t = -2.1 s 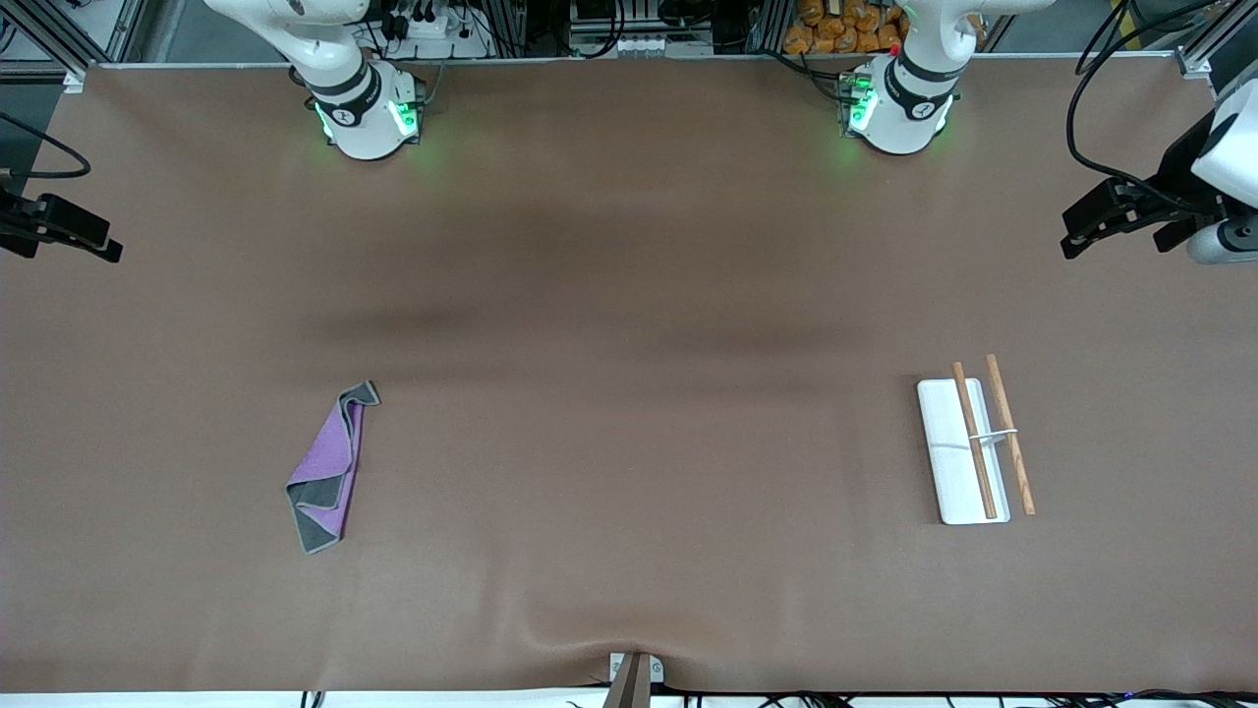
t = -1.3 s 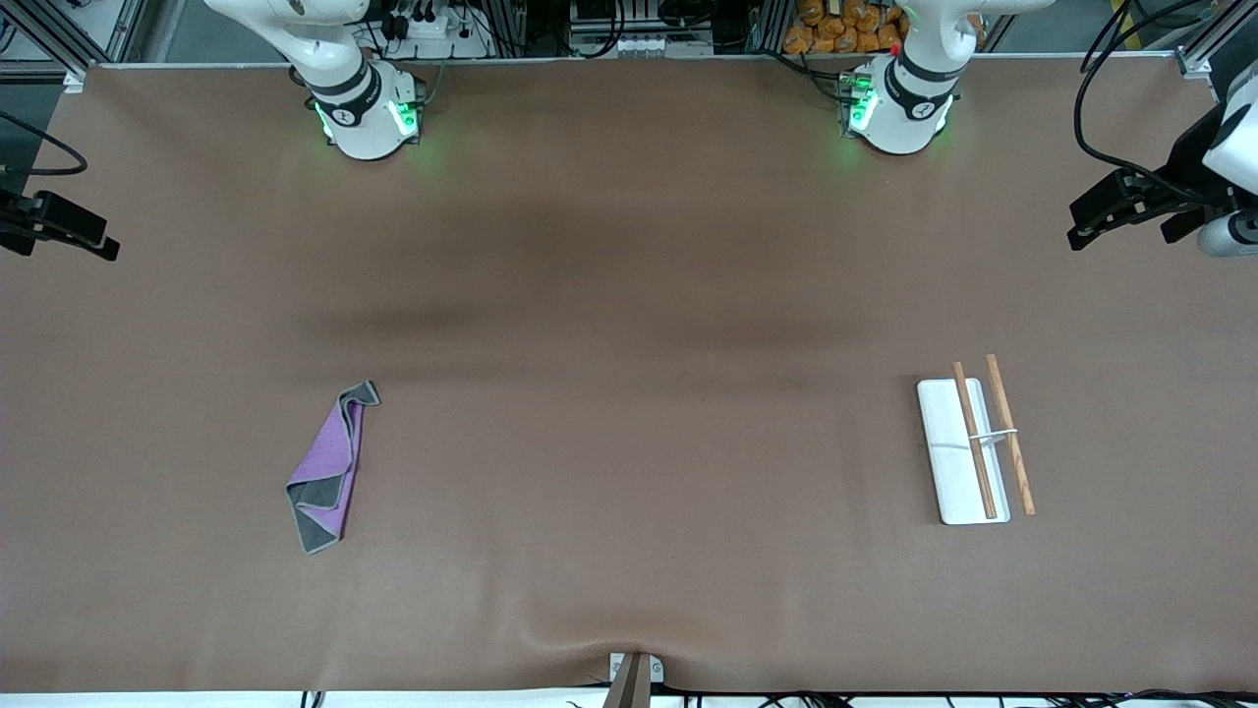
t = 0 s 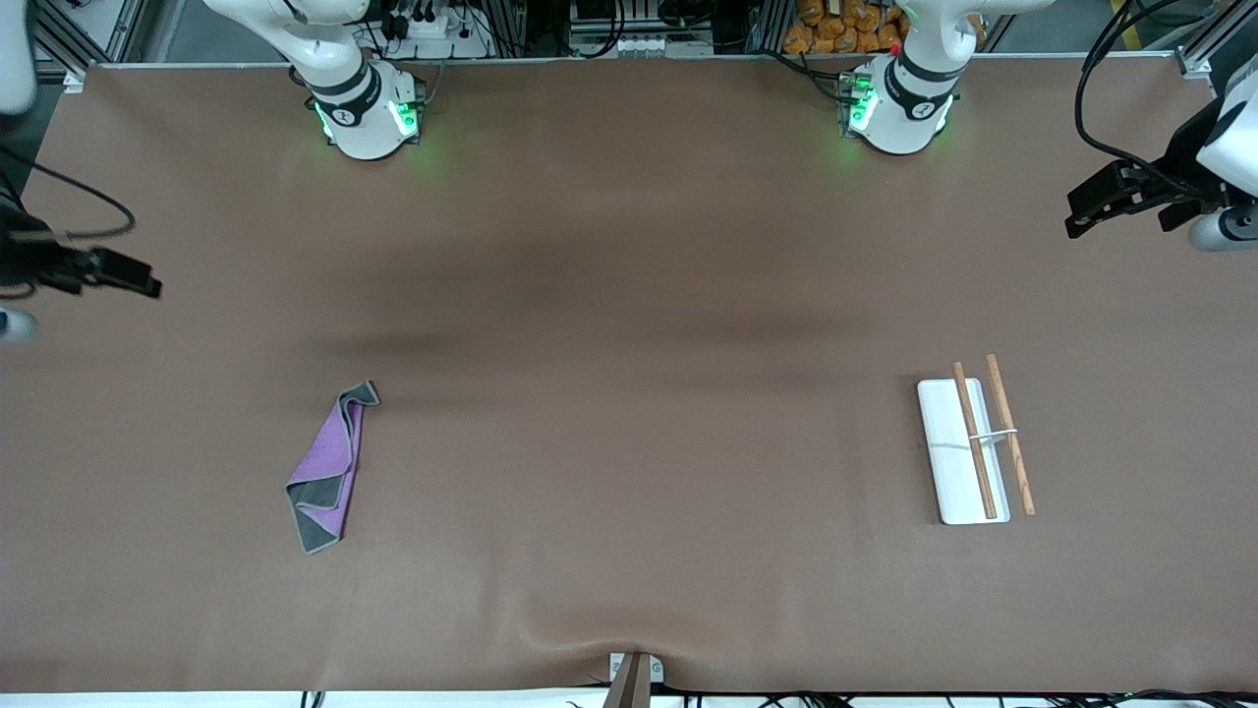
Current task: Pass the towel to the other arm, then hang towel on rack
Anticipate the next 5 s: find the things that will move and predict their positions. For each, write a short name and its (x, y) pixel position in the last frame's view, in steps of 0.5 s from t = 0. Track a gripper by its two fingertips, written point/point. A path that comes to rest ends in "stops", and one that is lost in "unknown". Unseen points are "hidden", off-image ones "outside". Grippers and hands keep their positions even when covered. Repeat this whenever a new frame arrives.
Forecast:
purple and grey towel: (330, 470) (330, 470) (330, 470) (330, 470) (330, 470) (330, 470) (330, 470) (326, 470) (317, 468) (341, 448) (444, 415)
robot's left gripper: (1072, 232)/(1158, 224) (1069, 230)/(1155, 223) (1073, 229)/(1158, 221) (1061, 235)/(1144, 228) (1051, 240)/(1134, 234) (1034, 238)/(1118, 234) (1033, 244)/(1115, 239) (1014, 270)/(1094, 266) (1012, 278)/(1092, 274) (960, 295)/(1031, 288) (815, 310)/(875, 290)
robot's right gripper: (86, 288)/(157, 291) (159, 372)/(223, 374) (211, 413)/(267, 416) (252, 442)/(302, 447) (289, 447)/(337, 455) (296, 447)/(342, 457) (307, 447)/(345, 457) (323, 453)/(326, 454) (308, 457)/(311, 458) (331, 440)/(335, 440) (446, 392)/(450, 390)

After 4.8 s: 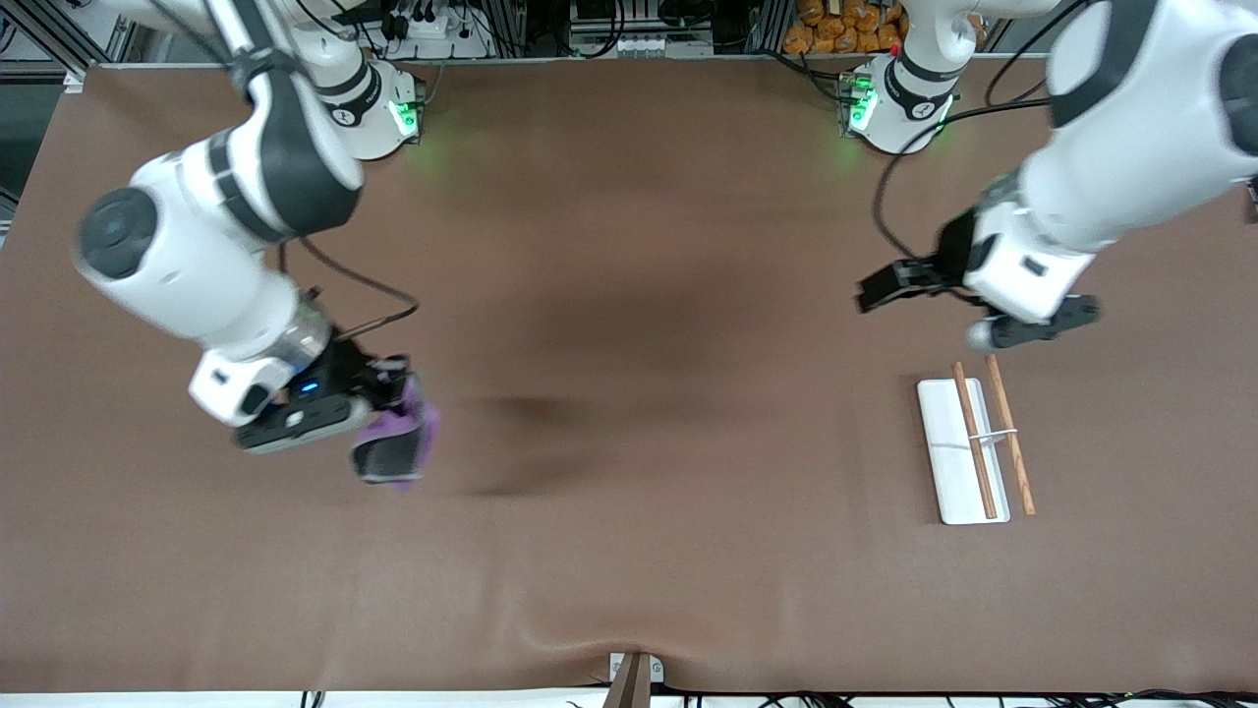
purple and grey towel: (397, 435) (532, 380) (630, 326) (680, 292) (694, 281) (694, 281) (694, 281) (693, 284) (747, 299) (836, 322) (925, 345)
robot's left gripper: (862, 306)/(925, 290) (768, 324)/(819, 296) (724, 334)/(767, 297) (706, 340)/(748, 303) (700, 344)/(738, 306) (701, 315)/(736, 283) (707, 297)/(730, 276) (717, 288)/(718, 287) (763, 290)/(765, 289) (876, 302)/(877, 302) (955, 322)/(956, 322)
robot's right gripper: (398, 410)/(402, 409) (536, 349)/(540, 347) (642, 284)/(645, 281) (686, 251)/(688, 248) (693, 244)/(696, 241) (693, 246)/(695, 243) (693, 247)/(695, 244) (693, 249)/(695, 246) (687, 259)/(699, 245) (592, 311)/(641, 266) (357, 373)/(424, 346)

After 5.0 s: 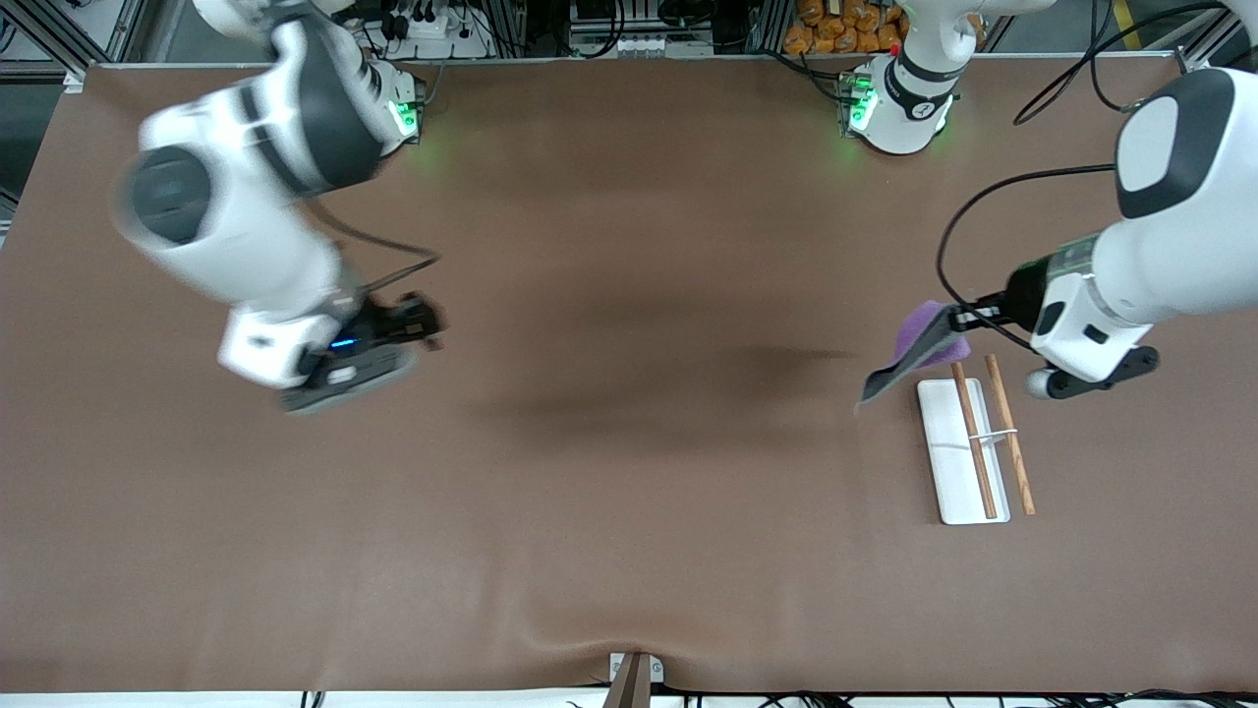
purple and grey towel: (922, 344) (993, 351) (1024, 363) (1032, 377) (1028, 392) (1010, 410) (996, 425) (983, 437) stops
robot's left gripper: (950, 321)/(952, 321) (1040, 334)/(1042, 334) (1073, 337)/(1075, 337) (1082, 359)/(1084, 359) (1073, 375)/(1075, 376) (1049, 398)/(1051, 398) (1042, 422)/(1044, 422) (1004, 442)/(1006, 443) (1003, 445)/(1005, 446) (1007, 439)/(1016, 441) (1020, 425)/(1077, 432)
robot's right gripper: (369, 371)/(435, 343) (192, 344)/(262, 334) (132, 293)/(200, 289) (97, 267)/(172, 268) (92, 264)/(169, 265) (79, 247)/(157, 249) (69, 251)/(144, 254) (61, 258)/(137, 262) (49, 267)/(129, 267) stops

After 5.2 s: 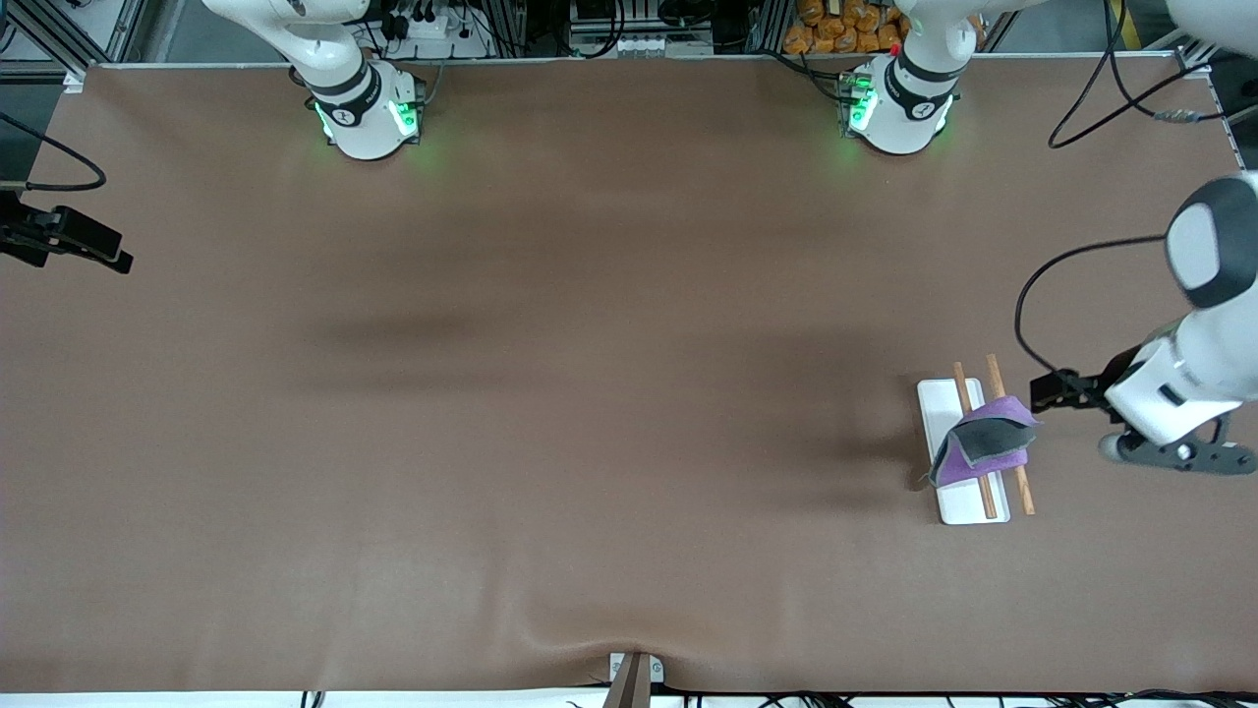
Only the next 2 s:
robot's left gripper: (1037, 407)/(1110, 416) (1073, 359)/(1155, 367) (1083, 328)/(1163, 323) (1061, 293)/(1140, 283) (1047, 271)/(1126, 261)

